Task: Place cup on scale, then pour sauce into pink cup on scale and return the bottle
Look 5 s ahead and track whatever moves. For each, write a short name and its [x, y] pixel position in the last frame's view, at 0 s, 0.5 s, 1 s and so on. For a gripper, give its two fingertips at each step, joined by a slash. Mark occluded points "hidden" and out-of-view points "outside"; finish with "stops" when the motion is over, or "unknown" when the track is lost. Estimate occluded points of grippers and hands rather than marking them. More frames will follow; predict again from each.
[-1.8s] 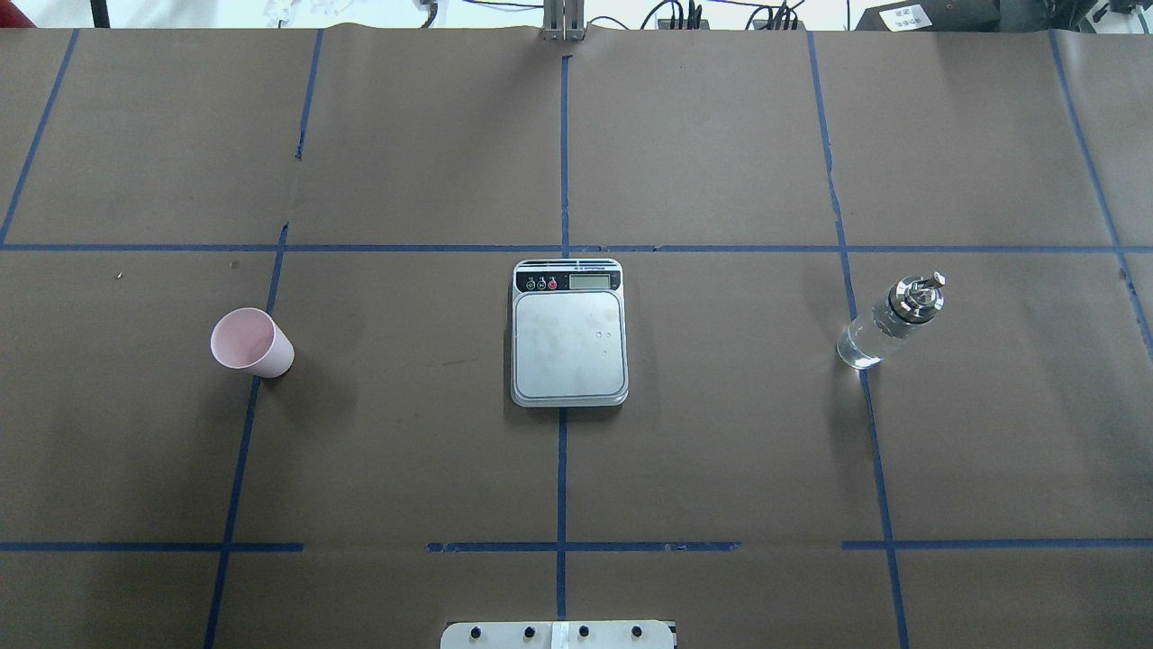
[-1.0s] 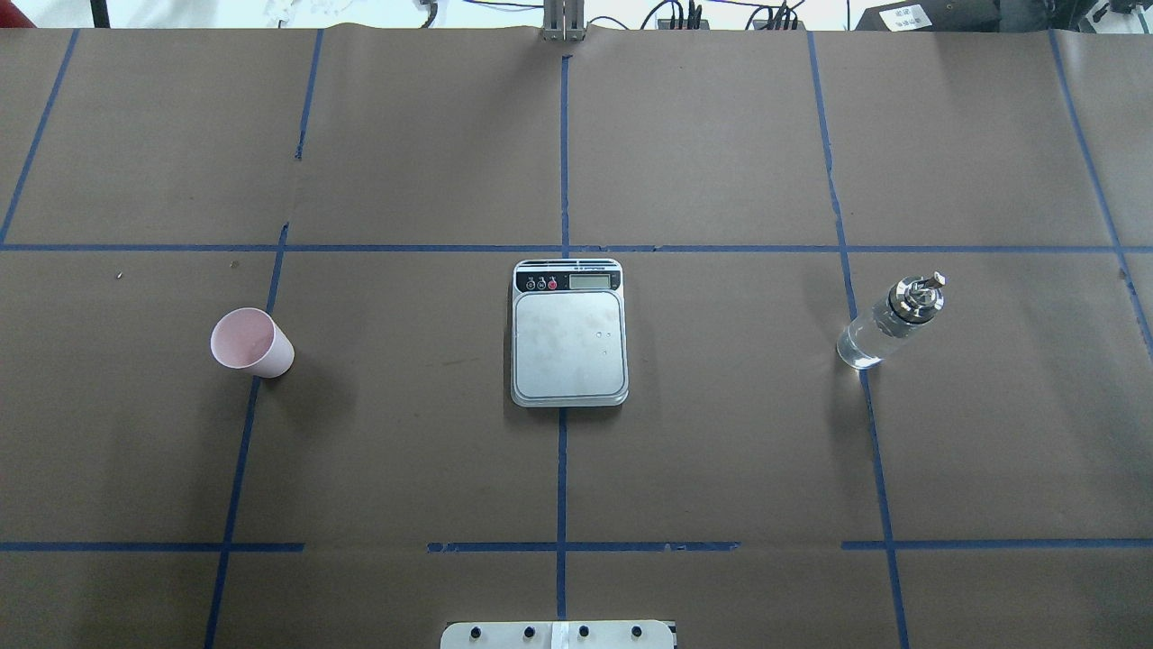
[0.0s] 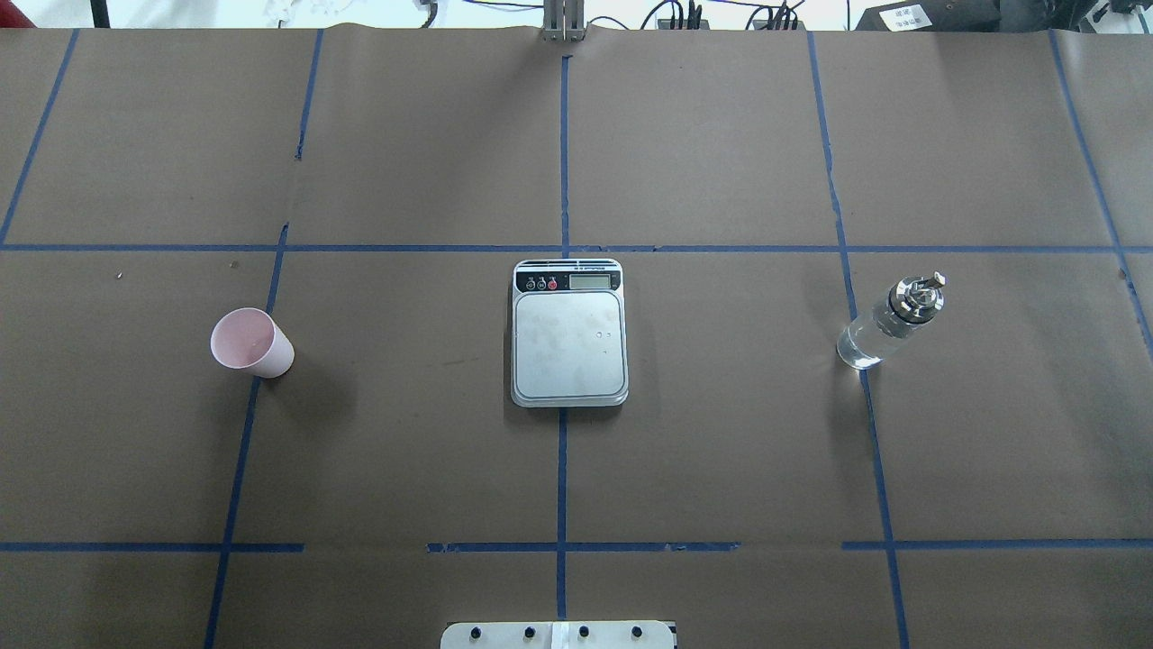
pink cup: [252, 343] [252, 343] [252, 343] [252, 343] [268, 337] [352, 308] [454, 292] [558, 312] [575, 322] stops
robot's left gripper: outside/[4, 240] [123, 298]/[185, 310] [167, 322]/[228, 335] [183, 338]/[240, 351] [202, 347]/[240, 356] [260, 326]/[262, 326] [423, 300]/[425, 299] [536, 316]/[539, 316] [546, 331]/[548, 331] [543, 332]/[545, 332] [528, 334]/[548, 332]

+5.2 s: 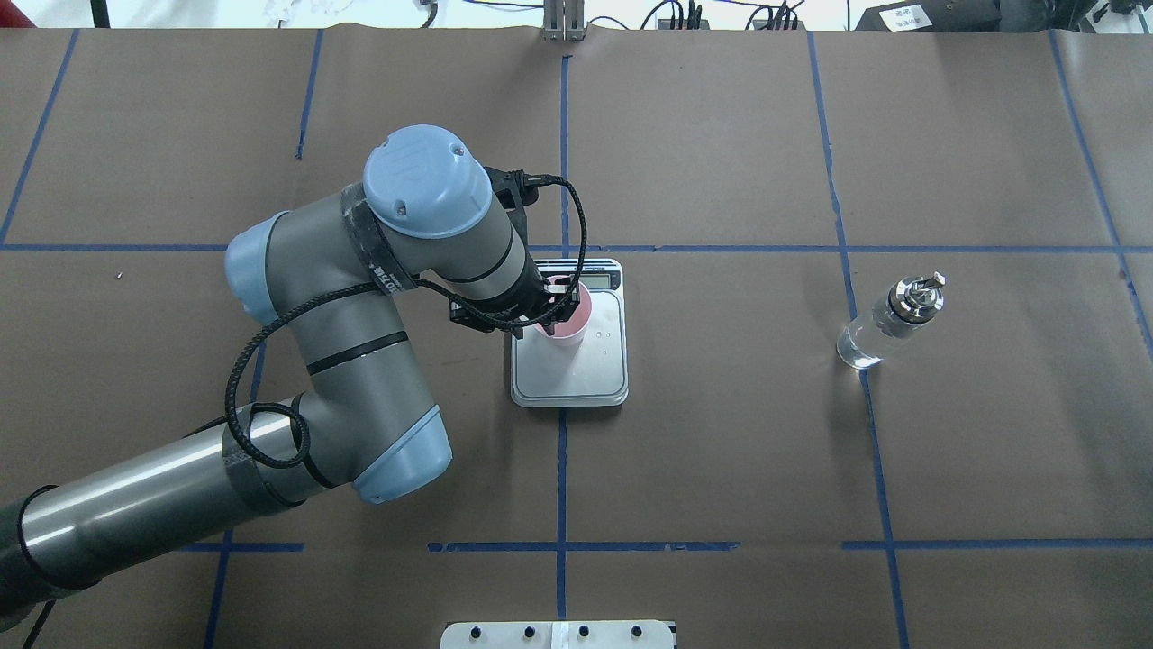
robot's left gripper: [524, 333]/[549, 330] [502, 321]/[535, 317] [479, 294]/[512, 289] [461, 271]/[493, 265] [413, 254]/[446, 247] [376, 245]/[412, 239] [364, 251]/[400, 246] [354, 256]/[390, 252] stops
robot's right gripper: outside [1115, 230]/outside [1005, 272]/[1054, 278] [926, 335]/[984, 342] [878, 361]/[944, 364] [867, 356]/[935, 360] [872, 343]/[942, 346] [864, 337]/[934, 339] [852, 334]/[921, 336] [847, 333]/[916, 335] [841, 333]/[909, 334]

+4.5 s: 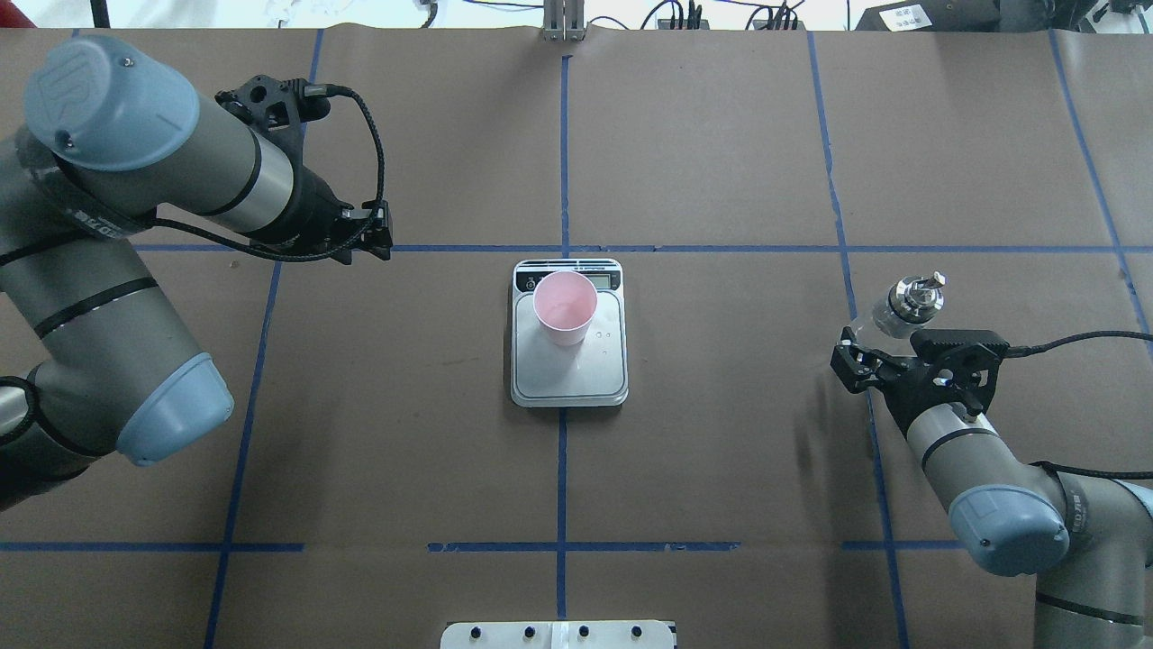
clear glass bottle with metal spout: [888, 324] [888, 324] [888, 324] [888, 324] [871, 316] [855, 308] [838, 299] [806, 289] [773, 279] [744, 265] [716, 250]
robot's left gripper: [352, 257]/[387, 253] [351, 255]/[387, 251] [351, 256]/[386, 251] [347, 258]/[383, 254] [346, 259]/[382, 255] [346, 260]/[382, 256] [346, 261]/[382, 257] [346, 262]/[382, 258] [346, 263]/[382, 258] [347, 260]/[382, 256] [313, 223]/[348, 223]
robot's right gripper: [847, 333]/[916, 335] [841, 333]/[909, 334] [844, 333]/[910, 334] [846, 330]/[911, 331] [849, 320]/[902, 321] [836, 307]/[884, 308] [805, 296]/[854, 293] [784, 292]/[835, 280] [750, 286]/[801, 271] [714, 275]/[764, 257] [707, 272]/[747, 243]

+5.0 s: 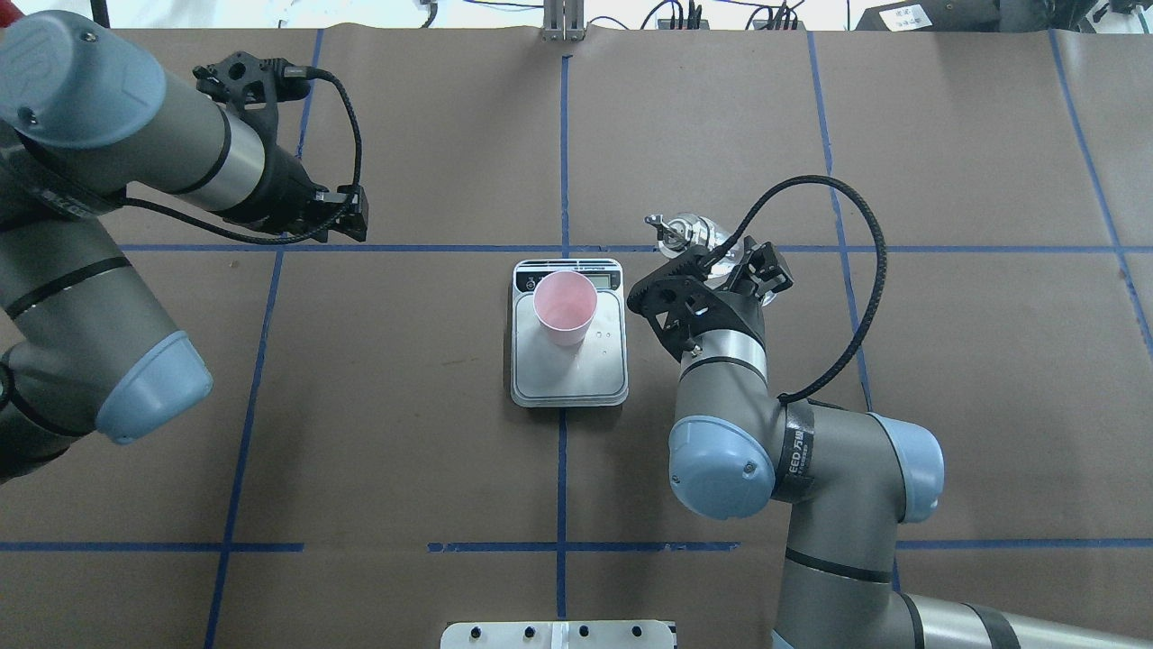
clear glass bottle with metal spout: [713, 249] [705, 249] [697, 249] [689, 247] [686, 244] [688, 242] [691, 240] [692, 248] [692, 259] [692, 270] [774, 262]
robot's left gripper: [306, 219]/[342, 219] [255, 196]/[290, 199] stops
robot's right gripper: [707, 272]/[747, 243] [709, 269]/[731, 231] [697, 262]/[709, 222] [696, 258]/[701, 218] [700, 253]/[695, 214] [700, 250]/[694, 211] [703, 250]/[697, 211] [701, 250]/[705, 211] [689, 270]/[718, 240] [682, 276]/[728, 260] [739, 262]/[791, 263]

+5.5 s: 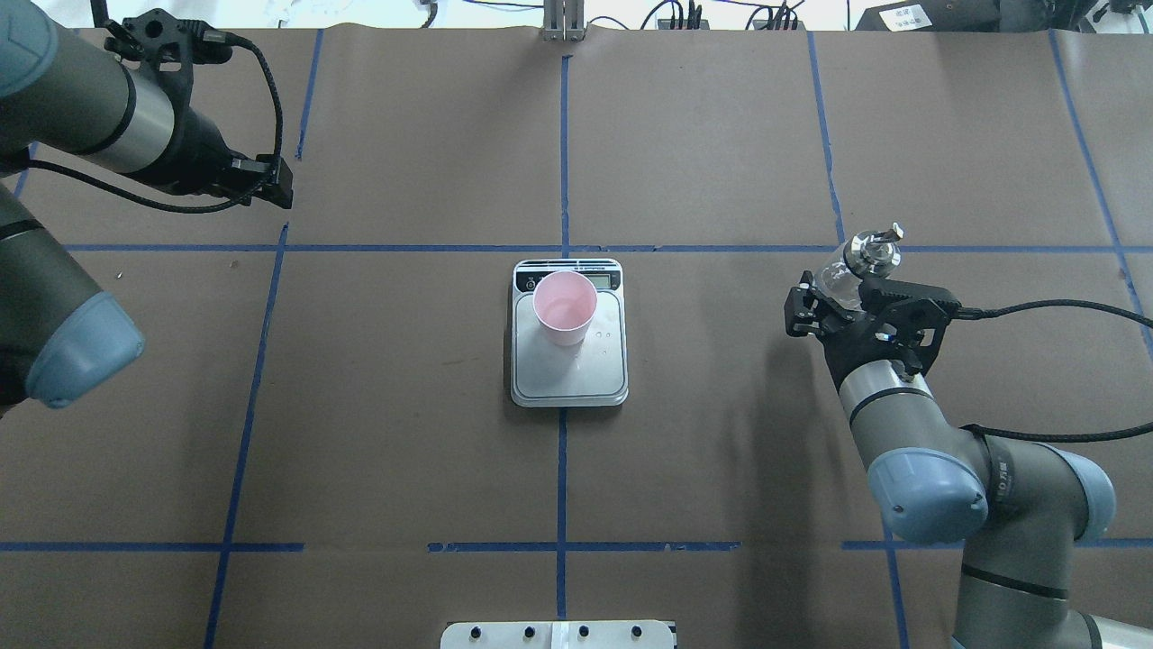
clear glass bottle with metal spout: [850, 278] [865, 294] [869, 299] stops
robot's left gripper: [252, 198]/[290, 201] [247, 202]/[285, 205] [246, 202]/[285, 205] [246, 201]/[285, 204] [245, 201]/[285, 204] [245, 201]/[286, 204] [246, 200]/[286, 204] [245, 200]/[286, 203] [240, 205]/[280, 209] [204, 213]/[243, 220] [37, 147]/[72, 160]
robot's right gripper: [806, 278]/[855, 285] [828, 292]/[875, 299] [832, 295]/[879, 303] [833, 297]/[879, 305] [832, 299]/[878, 306] [824, 301]/[889, 311] [819, 331]/[886, 341] [862, 373]/[932, 379] [938, 390]/[1010, 389] [1021, 337]/[1097, 329] [1112, 262]/outside

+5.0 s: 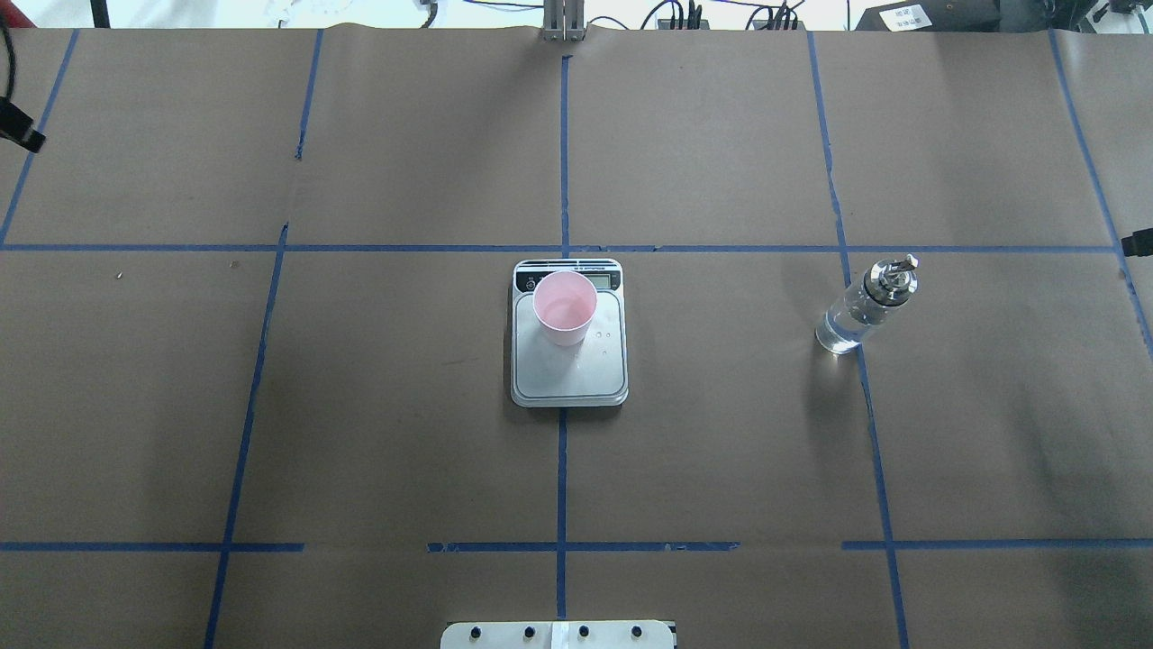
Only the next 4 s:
robot's left gripper: [17, 139]/[53, 152] outside outside outside outside outside outside outside outside
robot's right gripper: [1121, 255]/outside outside outside outside outside outside outside outside outside

